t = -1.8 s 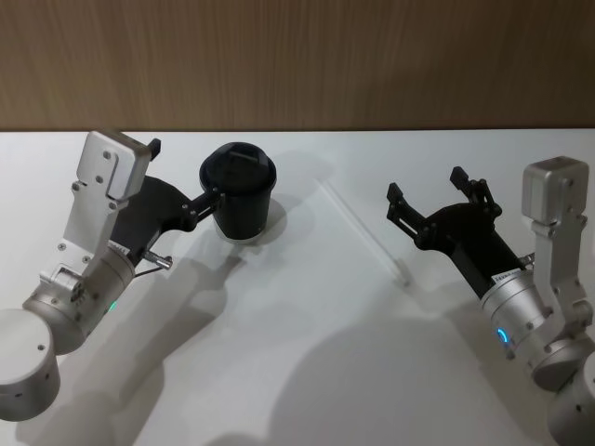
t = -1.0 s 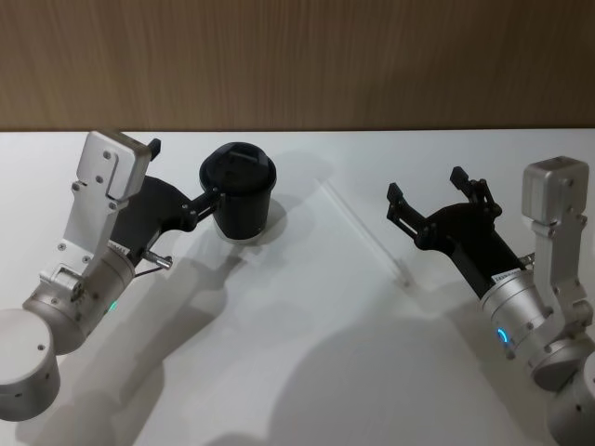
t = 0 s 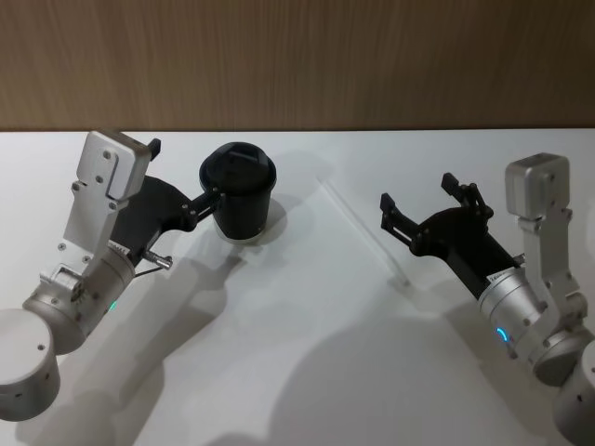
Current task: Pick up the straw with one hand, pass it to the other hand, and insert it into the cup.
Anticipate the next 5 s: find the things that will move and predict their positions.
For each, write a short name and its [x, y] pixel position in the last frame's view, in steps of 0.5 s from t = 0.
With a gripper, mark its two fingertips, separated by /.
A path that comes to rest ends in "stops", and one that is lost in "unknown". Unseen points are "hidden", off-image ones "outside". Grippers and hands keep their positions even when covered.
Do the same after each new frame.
white translucent straw: [363, 230] [363, 230] [363, 230] [363, 230] [362, 230] [361, 230] [361, 230] [359, 201] [357, 172] [353, 135] [320, 80]
robot's right gripper: [387, 199]/[446, 178] [383, 223]/[439, 202] [379, 242]/[431, 221] [379, 250]/[429, 226] [375, 258]/[423, 233] [376, 257]/[412, 239] [385, 254]/[399, 247] [390, 254]/[393, 252] [389, 231]/[391, 230] [385, 172]/[387, 171] [353, 131]/[355, 131]

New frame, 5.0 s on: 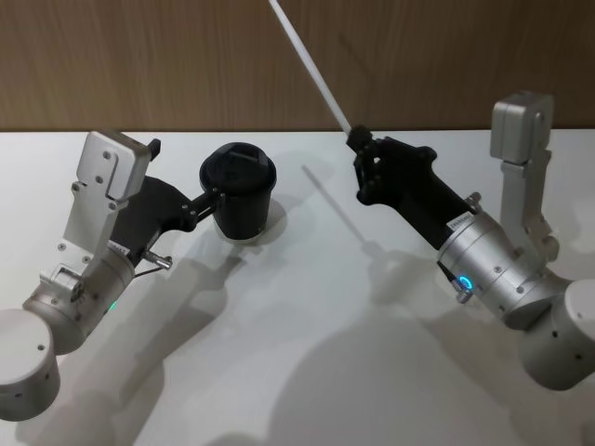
white translucent straw: [320, 80] [294, 75] [283, 74] [279, 73] stops
robot's left gripper: [158, 143]/[219, 175] [158, 142]/[219, 174] [166, 135]/[227, 166] [179, 114]/[237, 142] [195, 91]/[242, 109] [217, 78]/[253, 81] [235, 67]/[264, 59] [249, 60]/[274, 47] [260, 56]/[284, 41] [271, 50]/[290, 39] [276, 44]/[284, 40]
robot's right gripper: [353, 131]/[355, 131] [324, 126]/[326, 125] [315, 125]/[317, 124] stops

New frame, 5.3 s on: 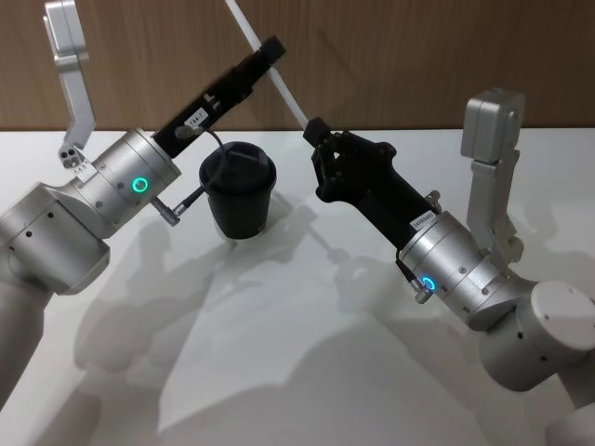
white translucent straw: [274, 73] [269, 75] [264, 76] [260, 77] [249, 81] [231, 85] [224, 86] [221, 87] [223, 89] [225, 99] [225, 125]
robot's left gripper: [275, 45]/[278, 44] [272, 43]/[273, 43] [263, 43]/[264, 43] [264, 47]/[265, 47] [257, 51]/[259, 52] [238, 57]/[240, 59] [229, 60]/[232, 61] [230, 64]/[232, 65] [232, 66]/[235, 67] [234, 70]/[237, 72] [236, 77]/[240, 80]
robot's right gripper: [311, 125]/[313, 124] [309, 125]/[314, 122] [293, 127]/[323, 114] [281, 133]/[335, 110] stops

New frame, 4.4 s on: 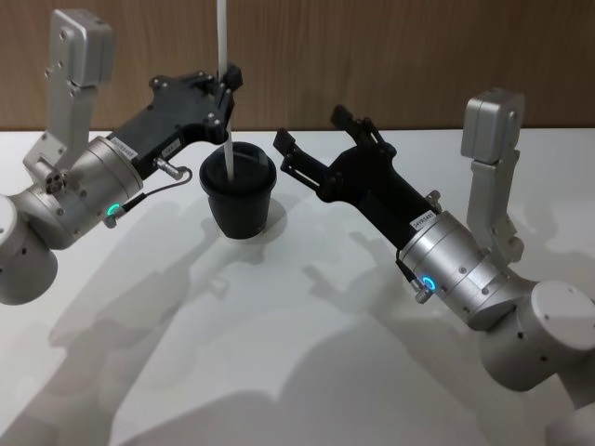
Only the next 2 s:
white translucent straw: [225, 94] [225, 120] [225, 146] [225, 166] [225, 166]
robot's left gripper: [234, 69]/[236, 71] [236, 76]/[238, 77] [224, 81]/[245, 93] [197, 96]/[244, 121] [181, 123]/[235, 151]
robot's right gripper: [280, 134]/[337, 110] [280, 134]/[337, 110] [280, 134]/[337, 110] [280, 138]/[337, 114] [283, 152]/[339, 128]

